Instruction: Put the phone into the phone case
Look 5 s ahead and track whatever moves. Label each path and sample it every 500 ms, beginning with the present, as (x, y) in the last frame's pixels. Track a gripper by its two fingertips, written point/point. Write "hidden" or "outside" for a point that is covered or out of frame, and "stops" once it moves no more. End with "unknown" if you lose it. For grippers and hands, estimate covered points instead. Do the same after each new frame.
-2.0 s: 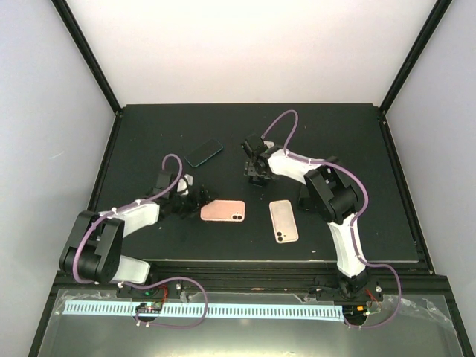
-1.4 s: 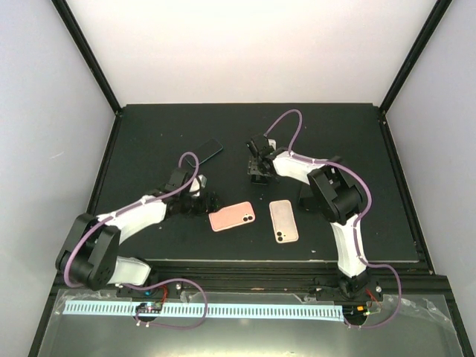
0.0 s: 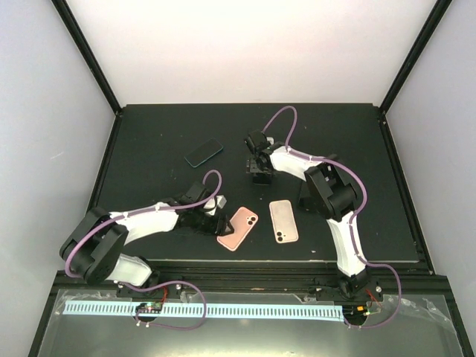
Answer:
pink phone case: (237, 229) (239, 230) (239, 231) (237, 225) (239, 219) (240, 220) (242, 221) (242, 221) (242, 220) (245, 219) (254, 217)
black phone: (262, 167) (264, 170) (267, 175) (269, 179) (267, 181) (258, 196) (247, 211) (241, 217) (239, 218) (240, 217) (246, 216)
left gripper: (234, 229)/(228, 234) (233, 227)/(228, 231) (235, 221)/(231, 225) (232, 217)/(229, 222) (232, 215)/(229, 218) (218, 203)/(216, 208) (209, 194)/(206, 201) (208, 200)/(205, 206) (215, 205)/(212, 210) (224, 210)/(222, 215) (231, 209)/(229, 214)
right gripper: (248, 171)/(273, 173) (251, 174)/(275, 176) (254, 178)/(278, 180) (257, 182)/(281, 184) (257, 184)/(279, 186) (247, 196)/(269, 198) (236, 207)/(258, 209) (231, 214)/(252, 216) (229, 215)/(250, 217) (230, 215)/(251, 217) (236, 214)/(257, 216)

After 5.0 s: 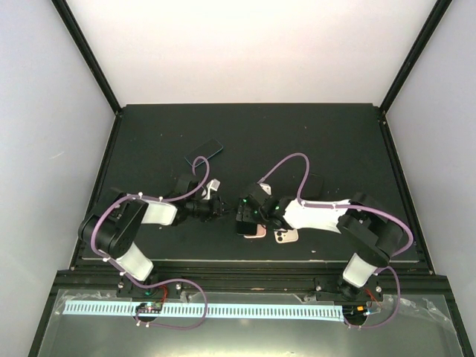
pink phone case: (254, 217) (254, 217) (253, 217) (251, 218) (249, 218) (247, 218) (246, 219) stops
left gripper: (231, 209)/(229, 213) (233, 210)/(231, 216) (235, 212)/(232, 217) (236, 214)/(234, 218) (238, 214)/(236, 218) (237, 213)/(235, 217) (234, 216)/(232, 220) (234, 222)/(232, 226) (237, 221)/(235, 224) (234, 218)/(232, 221) (230, 217)/(228, 221)
right gripper: (237, 213)/(257, 216) (237, 211)/(259, 213) (243, 212)/(257, 217) (250, 214)/(255, 220) (252, 214)/(255, 221) (253, 214)/(255, 221) (257, 216)/(258, 223) (258, 218)/(259, 225) (255, 217)/(258, 223) (249, 212)/(255, 218) (247, 210)/(253, 216)

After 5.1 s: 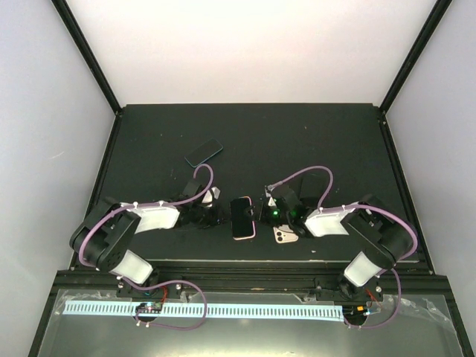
pink phone case: (242, 218) (238, 218) (239, 218) (239, 217) (236, 212) (231, 205) (229, 207) (228, 209) (229, 200) (231, 192) (232, 194)
black phone: (242, 218) (237, 218) (237, 217) (238, 217) (235, 212) (231, 205) (229, 207) (228, 209) (229, 200) (231, 192) (232, 194)
left gripper: (230, 217)/(228, 221) (226, 217)/(224, 221) (227, 216)/(225, 220) (223, 212)/(221, 216) (217, 198)/(215, 201) (213, 189)/(212, 191) (213, 187)/(211, 190) (213, 189)/(212, 192) (214, 188)/(213, 193) (220, 200)/(219, 204) (222, 204)/(220, 208)
right gripper: (246, 210)/(253, 216) (245, 209)/(249, 217) (243, 213)/(248, 219) (243, 213)/(248, 218) (239, 209)/(244, 213) (235, 203)/(238, 207) (232, 205)/(236, 208) (231, 206)/(235, 210) (232, 198)/(236, 202) (234, 190)/(238, 194) (235, 193)/(239, 196)

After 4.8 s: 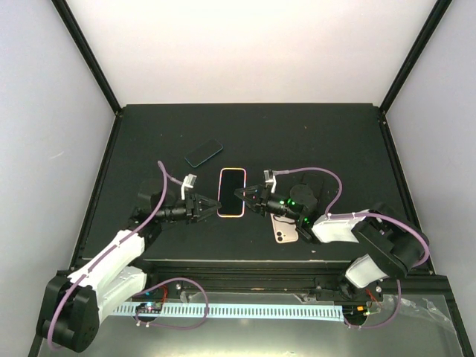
pink phone case: (232, 193) (232, 195) (236, 193) (257, 175) (271, 169) (273, 168) stops
black phone: (232, 193) (232, 195) (236, 193) (257, 175) (271, 169) (273, 168) stops
teal-edged phone: (204, 152) (204, 152) (204, 152) (204, 152) (204, 152) (204, 152) (204, 152) (204, 152) (204, 152) (204, 154) (209, 165)
left gripper: (222, 203)/(220, 207) (222, 206)/(220, 209) (222, 203)/(220, 208) (220, 199)/(219, 205) (219, 202)/(216, 207) (217, 195)/(215, 201) (201, 159)/(198, 166) (195, 137)/(194, 144) (200, 128)/(200, 134) (214, 132)/(211, 138) (219, 147)/(212, 153)
right gripper: (235, 192)/(239, 196) (235, 194)/(239, 198) (238, 193)/(242, 196) (262, 174)/(266, 180) (275, 166)/(279, 172) (276, 161)/(280, 170) (277, 156)/(282, 165) (278, 163)/(283, 171) (280, 170)/(284, 177) (280, 184)/(285, 191) (275, 208)/(279, 216)

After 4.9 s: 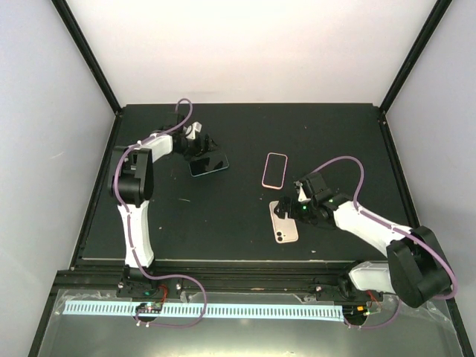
teal-edged phone: (209, 164) (212, 171) (215, 176) (216, 177) (216, 177) (216, 177) (216, 177) (216, 177) (216, 177) (214, 178) (211, 185)
beige phone case: (283, 222) (279, 222) (275, 223) (274, 224) (274, 224) (274, 224) (271, 224) (267, 224) (265, 224) (265, 224) (260, 226)
left gripper: (219, 146)/(212, 151) (220, 158)/(213, 164) (223, 170)/(215, 176) (226, 173)/(219, 178) (226, 173)/(219, 178) (226, 173)/(219, 178) (226, 173)/(214, 176) (227, 173)/(209, 175) (227, 174)/(205, 174) (226, 176)/(203, 176) (223, 183)/(200, 182)
right gripper: (276, 208)/(280, 216) (271, 210)/(275, 218) (267, 213)/(272, 220) (271, 218)/(276, 226) (277, 227)/(282, 234) (280, 230)/(286, 238) (274, 218)/(280, 228) (268, 206)/(273, 217) (267, 200)/(272, 212) (277, 214)/(281, 226) (273, 222)/(279, 231)

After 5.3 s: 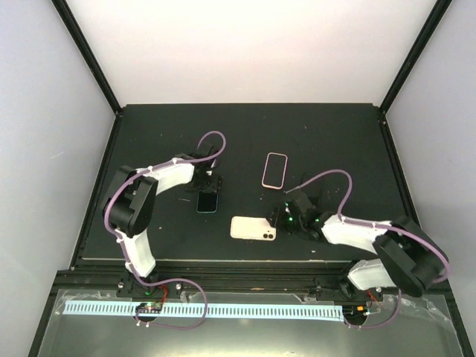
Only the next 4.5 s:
teal-edged phone: (208, 194) (215, 208) (222, 218) (224, 220) (226, 220) (233, 221) (242, 222) (242, 224) stops
beige phone case: (253, 228) (251, 231) (251, 232) (250, 230) (244, 224) stops
left gripper: (220, 190)/(198, 190) (226, 207)/(205, 203) (232, 218)/(213, 213) (234, 220)/(215, 214) (237, 221)/(217, 215) (245, 222)/(225, 215) (253, 221)/(234, 213) (255, 216)/(236, 209) (233, 219)/(228, 225) (235, 227)/(231, 234)
right gripper: (268, 218)/(273, 227) (266, 223)/(268, 231) (265, 230)/(264, 238) (260, 229)/(259, 237) (253, 210)/(255, 219) (262, 204)/(265, 214) (271, 213)/(276, 224) (267, 217)/(271, 227) (257, 224)/(260, 232) (252, 225)/(256, 231)

